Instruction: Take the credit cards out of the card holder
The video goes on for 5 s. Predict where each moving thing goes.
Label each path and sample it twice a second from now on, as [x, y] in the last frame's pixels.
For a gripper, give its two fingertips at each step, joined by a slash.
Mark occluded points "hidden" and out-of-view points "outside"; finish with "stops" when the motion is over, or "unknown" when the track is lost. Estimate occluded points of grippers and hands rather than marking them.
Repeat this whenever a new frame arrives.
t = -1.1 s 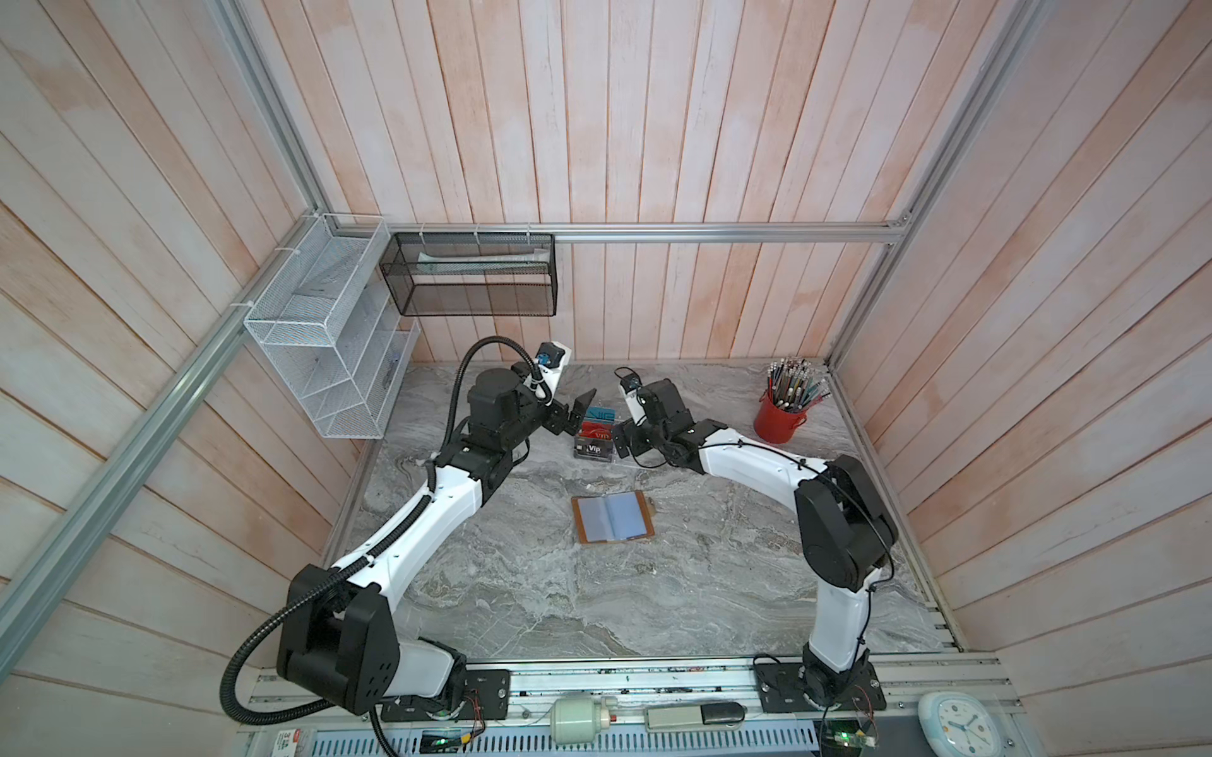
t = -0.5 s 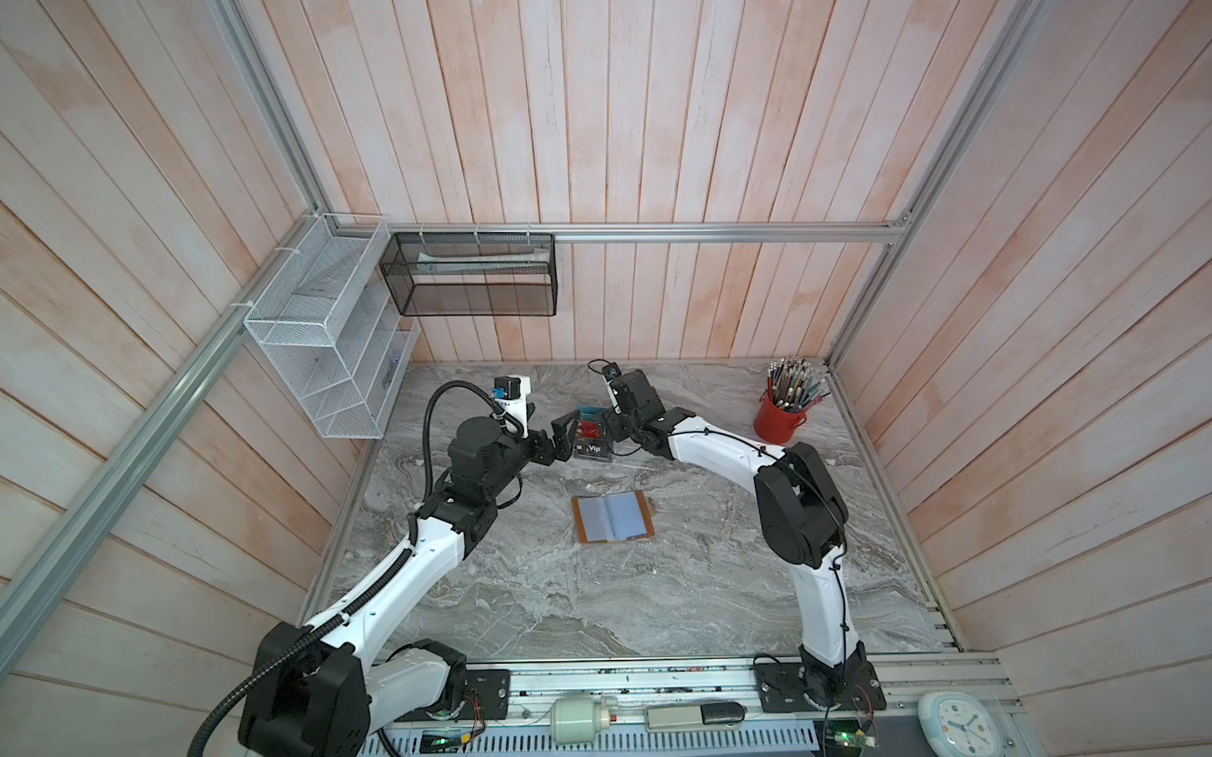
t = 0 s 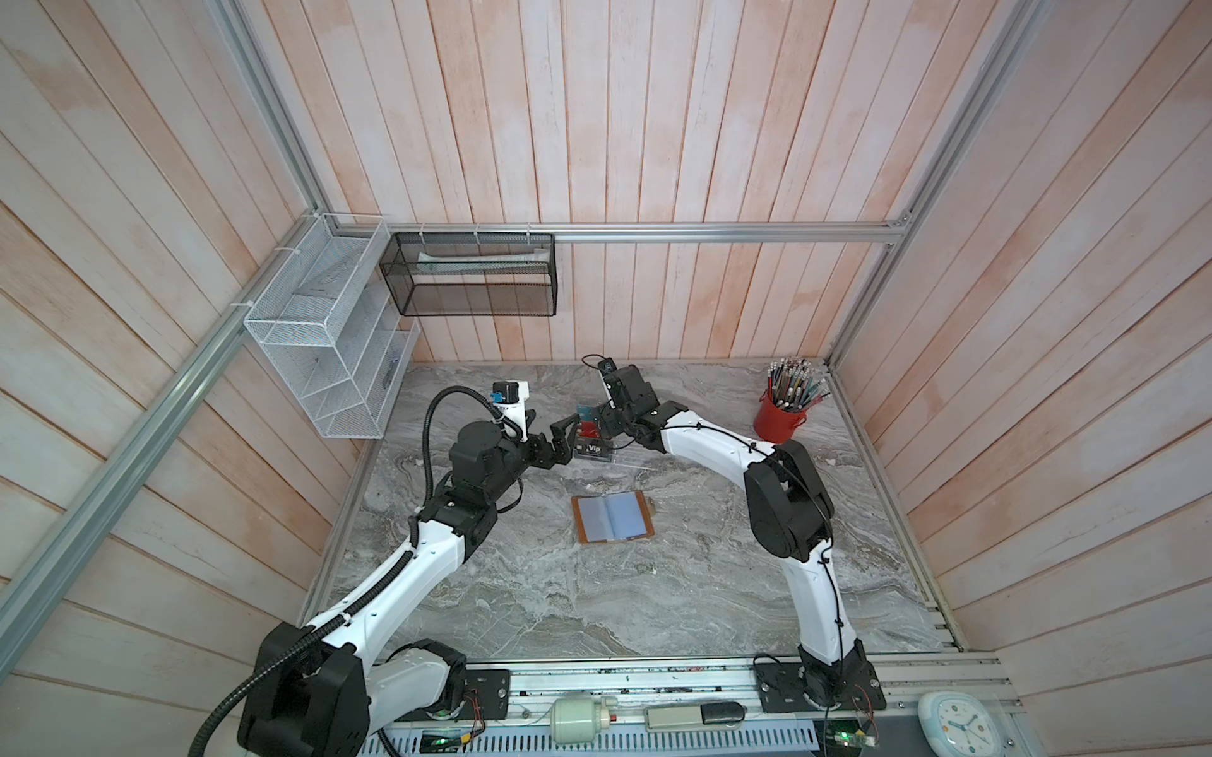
robot's left gripper: [535, 412]/[578, 418] [537, 412]/[579, 417] [539, 416]/[577, 415] [557, 404]/[586, 400] [564, 404]/[588, 397] [568, 413]/[591, 404] [571, 413]/[594, 403] [556, 411]/[581, 402] [471, 394]/[516, 390] [431, 470]/[476, 459] [445, 464]/[489, 460]
robot's right gripper: [598, 413]/[635, 395] [602, 403]/[640, 386] [605, 405]/[644, 390] [648, 413]/[687, 413] [642, 422]/[673, 429] [635, 414]/[664, 421] [631, 407]/[659, 414] [630, 404]/[658, 409] [704, 393]/[742, 401] [769, 459]/[816, 468] [787, 457]/[836, 469]

